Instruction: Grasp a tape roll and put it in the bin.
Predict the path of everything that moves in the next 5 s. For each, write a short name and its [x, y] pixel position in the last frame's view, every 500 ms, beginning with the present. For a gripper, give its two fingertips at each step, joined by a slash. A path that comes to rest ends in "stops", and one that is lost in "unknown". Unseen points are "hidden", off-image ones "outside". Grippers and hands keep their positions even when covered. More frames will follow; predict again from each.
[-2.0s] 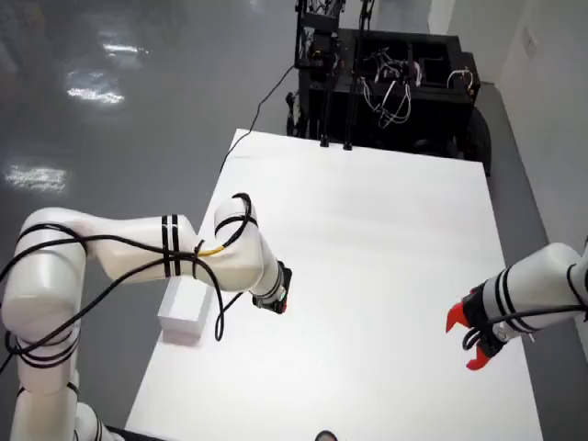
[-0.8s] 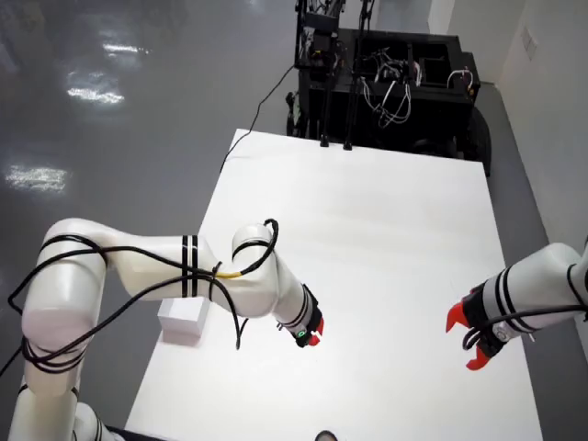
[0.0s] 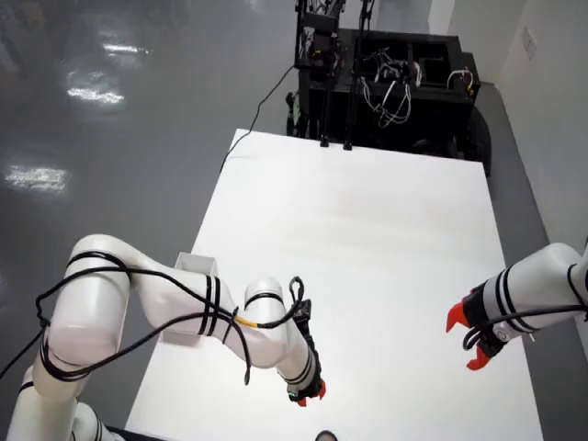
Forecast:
black tape roll: [326, 439] [326, 439] [326, 439] [326, 439] [326, 439] [326, 439] [326, 439] [326, 439] [327, 437] [328, 433] [320, 404]
gripper: [326, 399]/[303, 405] outside outside outside outside outside outside outside outside outside [319, 430]/[319, 430]

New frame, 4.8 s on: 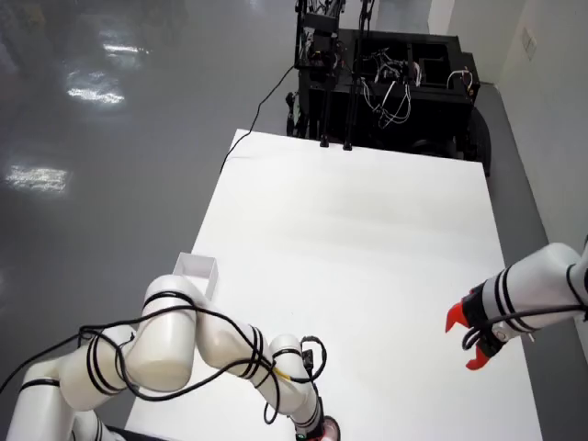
black tape roll: [329, 430] [306, 365] [284, 300] [240, 266] [192, 246] [187, 278] [190, 290] stops
gripper: outside [316, 380]/[316, 380] [285, 310]/[285, 311] [240, 270]/[240, 271] [191, 256]/[192, 256] [176, 246]/[179, 264] [189, 247]/[190, 251] [246, 265]/[246, 266] [300, 316]/[299, 318] [307, 326]/[307, 326] [304, 326]/[303, 327]

